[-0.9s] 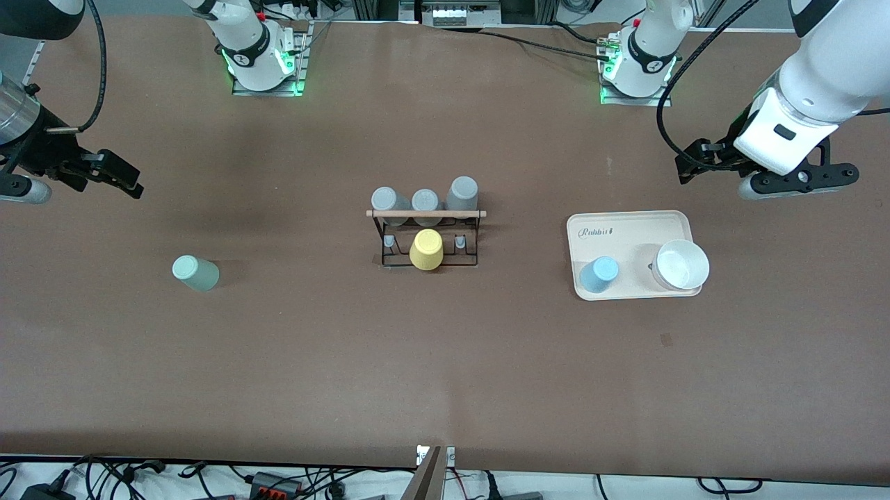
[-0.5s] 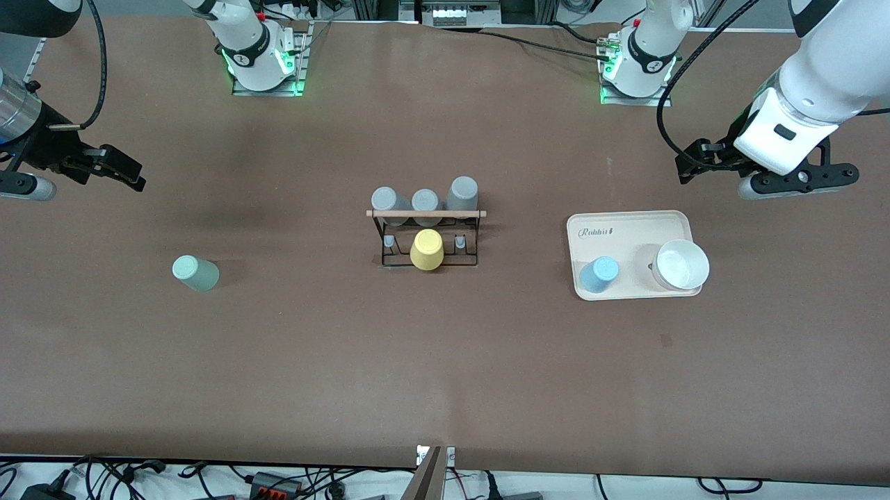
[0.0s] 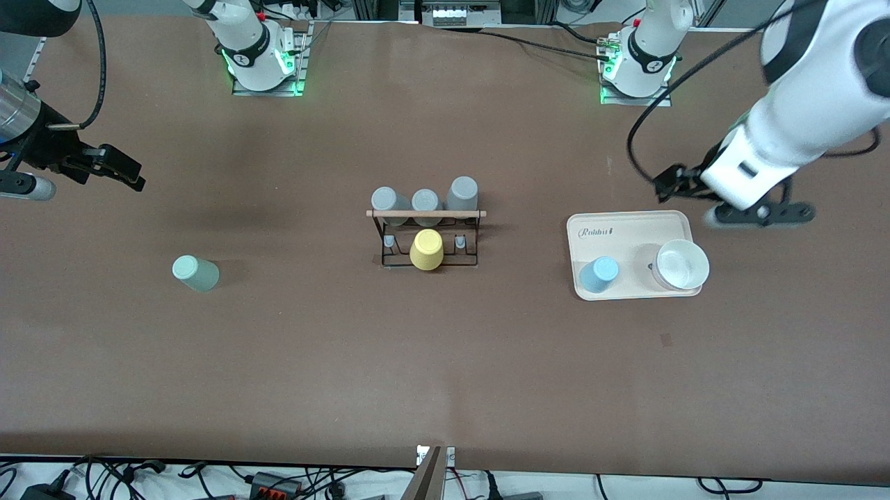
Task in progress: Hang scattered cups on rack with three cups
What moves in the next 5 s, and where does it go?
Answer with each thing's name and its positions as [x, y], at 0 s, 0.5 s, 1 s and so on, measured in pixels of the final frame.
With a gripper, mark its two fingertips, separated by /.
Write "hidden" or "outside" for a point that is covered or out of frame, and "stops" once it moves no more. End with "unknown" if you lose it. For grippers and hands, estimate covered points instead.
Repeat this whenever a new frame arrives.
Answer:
light blue cup: [599, 274] [599, 274] [599, 274] [599, 274] [582, 270] [563, 266] [511, 251] [468, 249] [461, 249] stops
robot's left gripper: [664, 195]/[717, 193] [607, 258]/[649, 258] [589, 275]/[627, 277] [587, 270]/[624, 271] [591, 270]/[617, 271] [574, 269]/[602, 270] [500, 251]/[528, 244] [456, 249]/[483, 239] [454, 252]/[481, 243] [456, 248]/[483, 240] [481, 265]/[517, 251]
robot's right gripper: [88, 180]/[139, 186] [83, 181]/[135, 188] [83, 182]/[135, 189] [83, 182]/[135, 189] [83, 182]/[136, 189] [87, 183]/[139, 189] [113, 199]/[161, 206] [144, 249]/[187, 254] [155, 265]/[194, 267] [162, 263]/[200, 264] [171, 264]/[197, 265]

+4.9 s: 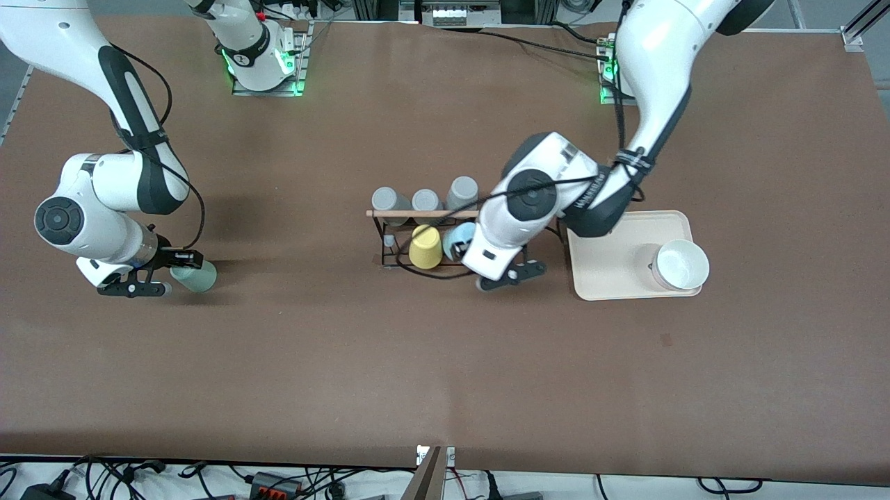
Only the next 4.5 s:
mint green cup: [193, 274] [199, 277] [240, 268] [319, 253] [371, 242] [380, 243] [388, 245] stops
robot's left gripper: [466, 255]/[496, 246] [588, 260]/[633, 250] [683, 204]/[738, 205] [673, 181]/[726, 182] [676, 169]/[729, 172] [681, 175]/[734, 178] [690, 179]/[745, 182] [697, 181]/[752, 182] [697, 172]/[754, 173] [697, 171]/[752, 170]
robot's right gripper: [171, 264]/[196, 265] [174, 268]/[201, 268] [212, 257]/[240, 258] [301, 235]/[329, 241] [354, 221]/[381, 230] [379, 223]/[405, 231] [377, 228]/[406, 237] [316, 248]/[361, 259] [147, 256]/[196, 269] [109, 210]/[162, 218]

